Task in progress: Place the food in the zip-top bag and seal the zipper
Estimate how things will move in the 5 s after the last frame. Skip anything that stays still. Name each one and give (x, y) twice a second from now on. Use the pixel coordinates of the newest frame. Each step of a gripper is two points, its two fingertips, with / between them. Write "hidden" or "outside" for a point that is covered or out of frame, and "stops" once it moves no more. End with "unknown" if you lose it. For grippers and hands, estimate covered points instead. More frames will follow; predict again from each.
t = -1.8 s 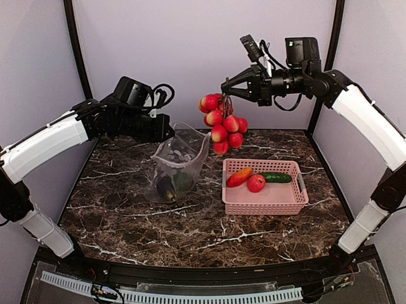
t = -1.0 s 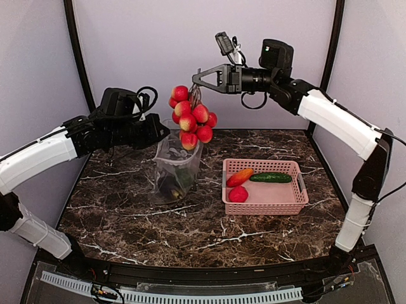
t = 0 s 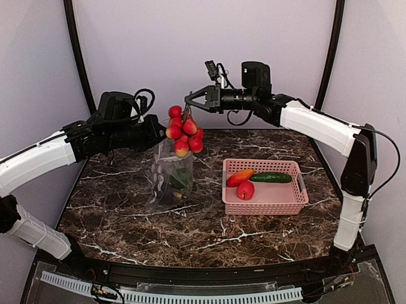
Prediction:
clear zip-top bag: (171, 167) (155, 170) (161, 171) (168, 170) (167, 170) (164, 171) (163, 171) (162, 173) (160, 177) stops
bunch of red lychees: (184, 130) (185, 154) (177, 157) (180, 162) (181, 168) (179, 174) (177, 178) (177, 180) (178, 184) stops
dark purple eggplant: (170, 190) (146, 189) (152, 189) (157, 189) (155, 189) (151, 190) (150, 190) (149, 191) stops
green avocado: (180, 179) (163, 181) hidden hidden hidden hidden hidden hidden hidden hidden hidden
robot's left gripper: (169, 132)/(169, 132) (168, 136)/(168, 136) (169, 136)/(169, 136) (172, 138)/(173, 137) (173, 140)/(174, 140) (171, 142)/(172, 142) (170, 143)/(170, 143) (171, 144)/(171, 144) (172, 150)/(173, 150) stops
robot's right gripper: (186, 101)/(186, 101) (182, 127)/(183, 127) (173, 128)/(173, 128) (175, 131)/(175, 131) (180, 138)/(186, 139) (200, 125)/(202, 120) (203, 207)/(200, 202) (193, 212)/(192, 209) (174, 173)/(174, 170) (194, 183)/(194, 179) (194, 217)/(192, 212)

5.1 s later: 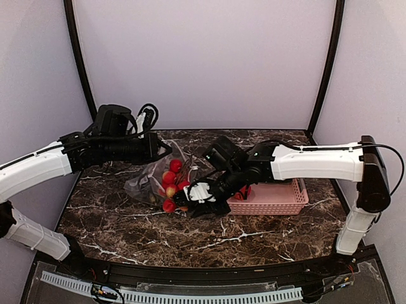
clear zip-top bag: (161, 176) (158, 177) (156, 177) (162, 179) (178, 196) (181, 200) (181, 200) (181, 200) (189, 206) (190, 216) (187, 218)
bunch of red lychees: (176, 185) (174, 184) (173, 184) (180, 186) (196, 197) (200, 200) (200, 198) (200, 196) (199, 190) (198, 204) (197, 213)
dark purple eggplant: (147, 193) (146, 193) (145, 193) (151, 196) (164, 204) (167, 206) (167, 207) (167, 209) (173, 219) (176, 231) (171, 231)
green avocado: hidden hidden hidden hidden hidden hidden hidden hidden (198, 219) (202, 232) (196, 240)
robot's left gripper: (171, 151)/(171, 150) (172, 152)/(172, 152) (172, 153)/(172, 152) (178, 149)/(179, 149) (181, 166)/(184, 165) (177, 177)/(179, 177) (177, 177)/(179, 177) (177, 175)/(179, 175) (177, 174)/(180, 174) (175, 161)/(177, 161) (163, 160)/(169, 160)
robot's right gripper: (192, 217)/(190, 212) (171, 193)/(171, 186) (180, 185)/(180, 177) (207, 201)/(203, 187) (207, 202)/(202, 186) (208, 204)/(204, 191) (215, 202)/(212, 194) (212, 207)/(209, 199) (204, 186)/(203, 186) (205, 196)/(204, 196) (203, 214)/(203, 214)

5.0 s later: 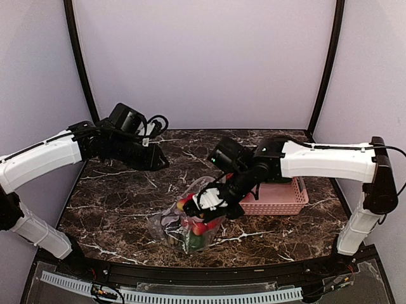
clear zip-top bag: (187, 218) (188, 222) (188, 222) (186, 201) (183, 226) (183, 227) (187, 227) (188, 227) (188, 225) stops
bunch of red lychees: (197, 214) (200, 220) (199, 221) (190, 206) (187, 233) (183, 232) (189, 233) (190, 232) (192, 231) stops
dark purple eggplant: (170, 231) (171, 229) (171, 229) (166, 208) (159, 221) (160, 219) hidden hidden hidden (162, 217) (162, 217)
green avocado: (195, 241) (191, 243) (191, 244) hidden (167, 235) (162, 234) (165, 233) (166, 231) (169, 231) stops
robot's left gripper: (163, 165)/(169, 165) (179, 194)/(186, 195) (196, 189)/(202, 191) (199, 171)/(199, 171) (186, 213)/(186, 214) (189, 213)/(189, 213) (193, 211)/(193, 211) (193, 209)/(194, 209) (197, 207)/(198, 207) stops
robot's right gripper: (205, 220)/(205, 220) (204, 226)/(204, 226) (204, 222)/(204, 222) (197, 210)/(197, 209) (199, 237)/(199, 236) (187, 246)/(181, 235) (166, 228)/(161, 213) (168, 221)/(165, 209) (178, 222)/(173, 206) (191, 232)/(183, 217) (201, 217)/(198, 209)

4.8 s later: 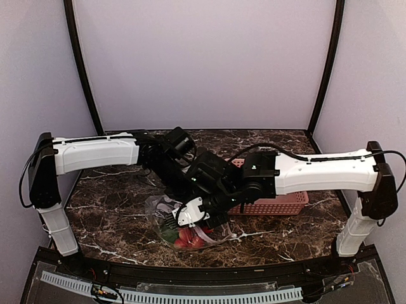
clear zip-top bag: (188, 223) (187, 224) (182, 220) (175, 214) (173, 206) (171, 207) (166, 199) (161, 192) (160, 181) (161, 172) (166, 179)
bunch of red lychees: (193, 232) (195, 232) (195, 226) (189, 218) (184, 211) (178, 213) (173, 209) (164, 204) (163, 195) (163, 188) (164, 187)
dark purple eggplant: (162, 217) (161, 217) (159, 218) (155, 220) (151, 217) (149, 216) (150, 213) (149, 213) (150, 206) (152, 196) (152, 184)
green avocado: (170, 232) (170, 232) (173, 231) (171, 229) (169, 224) (164, 225) hidden hidden hidden hidden hidden
robot's left gripper: (200, 206)/(201, 206) (200, 206)/(200, 206) (199, 199)/(199, 199) (193, 191)/(194, 191) (179, 182)/(180, 182) (172, 183)/(172, 183) (160, 181)/(166, 182) (155, 150)/(168, 156) (160, 158)/(160, 158) (149, 140)/(149, 141) (159, 162)/(160, 163)
robot's right gripper: (195, 221)/(191, 211) (204, 222)/(201, 214) (214, 222)/(208, 205) (218, 233)/(212, 216) (209, 217)/(204, 199) (199, 209)/(193, 190) (196, 208)/(196, 208) (176, 182)/(176, 181) (177, 189)/(176, 188) (218, 144)/(216, 125) (265, 159)/(267, 152)

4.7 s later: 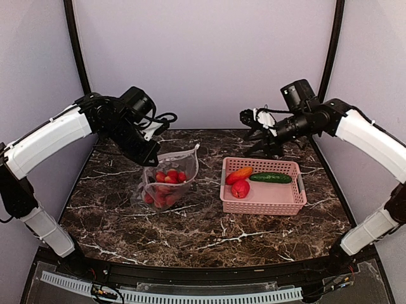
clear zip-top bag: (166, 179) (165, 179) (165, 179) (164, 179) (164, 180) (165, 180) (166, 178) (167, 176) (172, 175) (186, 177) (177, 175)
bunch of red lychees: (164, 187) (164, 188) (164, 189) (164, 189) (164, 190) (164, 190) (164, 190) (165, 190) (172, 191) (190, 197) (180, 199)
green cucumber: (271, 177) (271, 177) (270, 177) (268, 180) (265, 185) (266, 185) (255, 147) (224, 124) (194, 120) (184, 132) (184, 183)
robot's left gripper: (156, 164)/(156, 164) (157, 160)/(158, 160) (153, 156)/(153, 156) (153, 156)/(153, 156) (153, 158)/(153, 158) (155, 158)/(156, 158) (158, 154)/(158, 154) (160, 149)/(161, 149) (170, 140)/(170, 140) (172, 140)/(173, 140) (168, 143)/(168, 142)
robot's right gripper: (245, 154)/(244, 140) (270, 170)/(273, 164) (277, 180)/(280, 172) (278, 180)/(282, 173) (267, 191)/(271, 180) (269, 192)/(272, 184) (266, 156)/(270, 148) (232, 127)/(231, 118) (197, 125)/(194, 118) (186, 142)/(183, 132) (190, 145)/(187, 131)

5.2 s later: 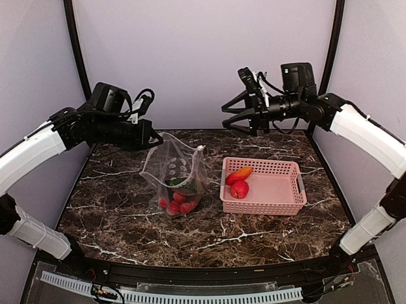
clear zip-top bag: (175, 174) (167, 179) (165, 181) stops
bunch of red lychees: (178, 199) (172, 197) stops
green cucumber: (181, 183) (177, 191) (177, 194) stops
round red fruit: (239, 189) (239, 189) (239, 189) (238, 190) (236, 190) (235, 189) (232, 148) (204, 140) (173, 170) (158, 184) (155, 186)
robot's left gripper: (161, 141)/(162, 141) (157, 153)/(158, 153) (155, 150)/(156, 150) (156, 149)/(157, 149) (157, 150)/(158, 150) (158, 151)/(159, 151) (158, 151)/(159, 151) (157, 150)/(157, 150) (156, 151)/(157, 151) stops
robot's right gripper: (224, 125)/(223, 111) (244, 168)/(247, 157) (245, 185)/(249, 172) (242, 195)/(246, 182) (240, 199)/(245, 186) (238, 195)/(241, 185) (242, 158)/(246, 146) (208, 142)/(208, 127) (175, 180)/(174, 161) (180, 170)/(182, 142) (230, 146)/(236, 127)

